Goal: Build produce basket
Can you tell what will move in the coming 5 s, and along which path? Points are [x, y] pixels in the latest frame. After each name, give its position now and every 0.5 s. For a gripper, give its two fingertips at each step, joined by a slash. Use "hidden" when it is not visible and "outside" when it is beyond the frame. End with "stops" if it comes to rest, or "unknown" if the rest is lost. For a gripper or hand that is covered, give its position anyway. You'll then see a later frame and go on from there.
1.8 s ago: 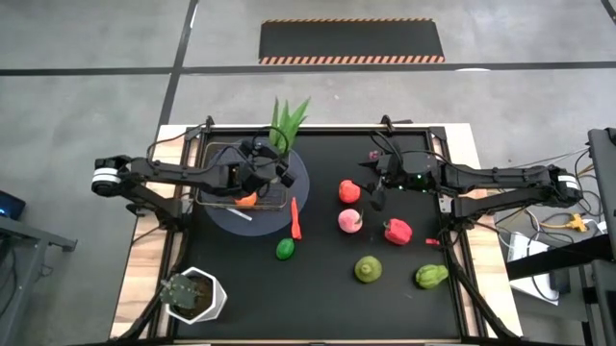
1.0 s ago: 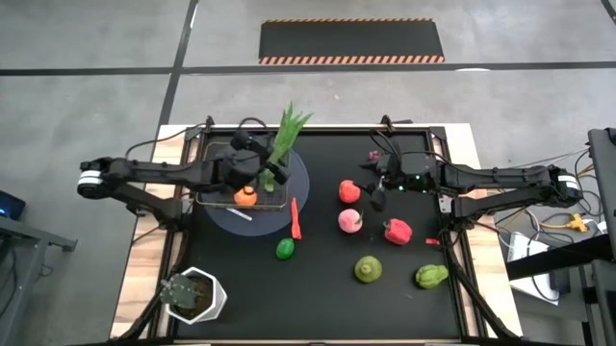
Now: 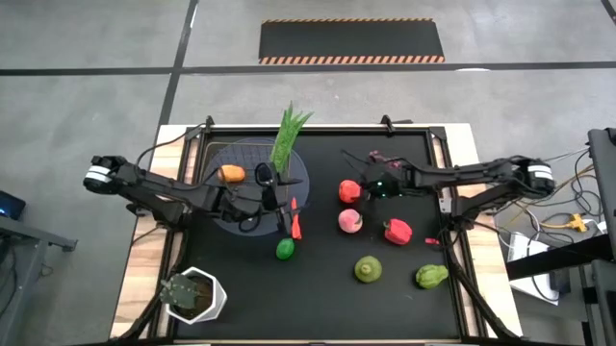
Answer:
red pomegranate: [349, 191] [346, 190] [343, 192] [330, 198] [325, 205] [325, 204] [325, 205] [310, 197] [264, 170] hidden hidden
left gripper: [304, 180]/[307, 208] [304, 180]/[309, 205] [304, 180]/[309, 205] [308, 188]/[311, 215] [311, 192]/[316, 220] [315, 192]/[321, 219] [322, 193]/[326, 218] [308, 186]/[312, 208] [260, 162]/[270, 181] [252, 170]/[260, 187] [252, 171]/[260, 187]
right gripper: [353, 180]/[355, 203] [346, 180]/[348, 201] [342, 182]/[346, 202] [330, 186]/[334, 209] [326, 193]/[331, 216] [325, 192]/[330, 215] [325, 191]/[330, 217] [326, 185]/[333, 215] [345, 172]/[346, 199] stops

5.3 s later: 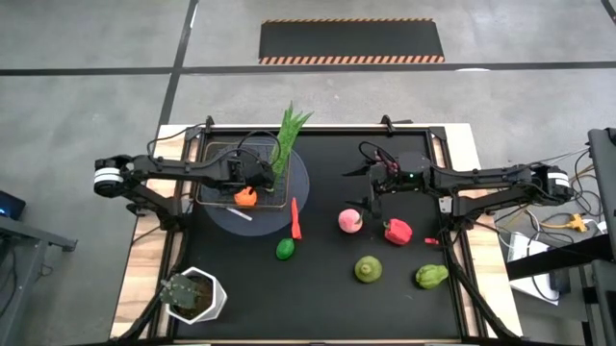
red plastic knife: [295, 219] [295, 219] [295, 219] [295, 219] [295, 219] [295, 219] [296, 222] [298, 228] [299, 233] [312, 231] [311, 223]
left gripper: [252, 171]/[260, 187] [251, 169]/[262, 189] [267, 172]/[279, 194] [290, 178]/[299, 200] [291, 176]/[297, 201] [292, 173]/[295, 202] [293, 172]/[294, 203] [293, 172]/[294, 202] [293, 172]/[294, 202] [293, 172]/[294, 202] [295, 177]/[298, 210]
right gripper: [342, 175]/[345, 202] [342, 175]/[345, 202] [342, 175]/[345, 202] [334, 181]/[339, 206] [314, 195]/[325, 214] [295, 209]/[311, 223] [285, 219]/[303, 228] [290, 222]/[304, 228] [298, 226]/[304, 229] [312, 225]/[317, 228] [315, 216]/[319, 220]

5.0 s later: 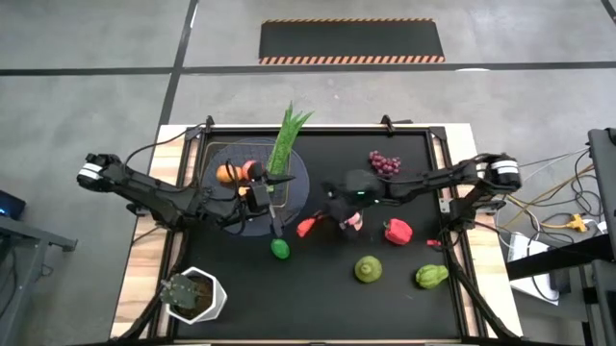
red plastic knife: [311, 223] [317, 205] [318, 203] [317, 203] [277, 171] [262, 157] [264, 153] hidden hidden [262, 167] [262, 167]
left gripper: [295, 177]/[298, 210] [307, 190]/[316, 221] [312, 193]/[323, 218] [314, 201]/[318, 209] [275, 172]/[279, 175] [260, 159]/[265, 160] [261, 154]/[266, 155] [257, 157]/[275, 161] [261, 150]/[286, 158] [302, 184]/[312, 198] [317, 196]/[322, 209]
right gripper: [315, 216]/[319, 220] [321, 203]/[323, 206] [322, 201]/[323, 205] [319, 197]/[321, 206] [330, 178]/[328, 193] [333, 177]/[329, 192] [333, 179]/[329, 192] [333, 179]/[329, 192] [333, 180]/[330, 195] [340, 193]/[336, 212] [359, 202]/[353, 217]

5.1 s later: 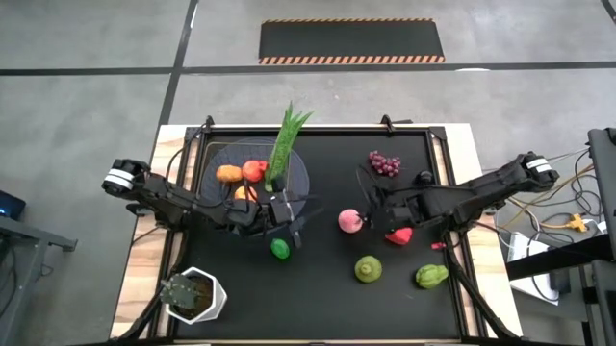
small green lime: [280, 249] [280, 249] [280, 249] hidden hidden hidden hidden hidden hidden [295, 221] [285, 204]
left gripper: [319, 197]/[323, 210] [321, 198]/[325, 211] [315, 211]/[319, 226] [294, 240]/[302, 261] [280, 244]/[271, 268] [284, 240]/[267, 264] [284, 240]/[268, 263] [284, 241]/[271, 260] [284, 241]/[276, 259] [293, 224]/[290, 241] [266, 189]/[267, 205]

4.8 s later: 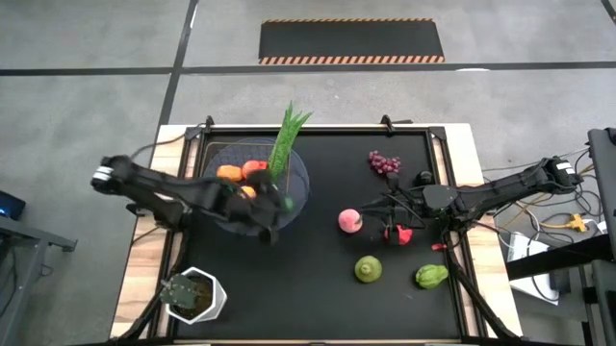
small green lime: [285, 204] hidden [227, 195] [226, 192] [224, 189] [223, 186] [223, 186] [223, 186] [223, 186] hidden hidden
left gripper: [287, 195]/[287, 212] [234, 179]/[238, 193] [225, 187]/[232, 201] [255, 190]/[260, 209] [284, 193]/[288, 216] [315, 199]/[317, 227] [335, 207]/[334, 235] [337, 208]/[335, 237] [341, 208]/[339, 237] [355, 207]/[351, 234] [355, 210]/[351, 231]
right gripper: [358, 206]/[356, 211] [358, 206]/[356, 211] [358, 206]/[356, 211] [362, 210]/[361, 220] [366, 214]/[366, 228] [371, 219]/[372, 237] [375, 223]/[375, 240] stops

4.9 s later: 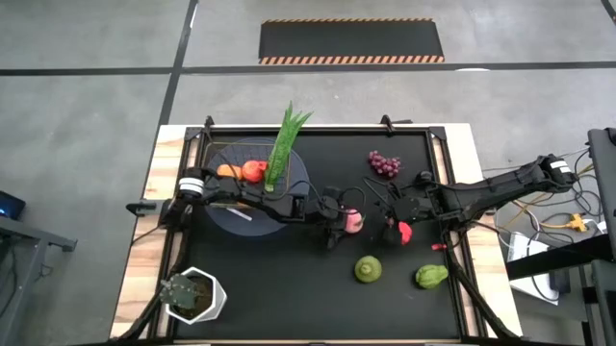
pink peach: [351, 221] [350, 213] [320, 188] [293, 175] [281, 177] [271, 180] [268, 188] [267, 196] [270, 197] stops
left gripper: [355, 210]/[351, 232] [354, 203]/[350, 224] [322, 177]/[323, 199] [293, 164]/[298, 186] [279, 166]/[287, 187] [268, 170]/[277, 190] [264, 177]/[274, 197] [264, 183]/[274, 205] [267, 183]/[278, 207] [267, 185]/[274, 207] [267, 188]/[271, 207]
right gripper: [375, 223]/[375, 240] [373, 219]/[373, 239] [372, 199]/[372, 221] [371, 188]/[371, 210] [366, 189]/[368, 211] stops

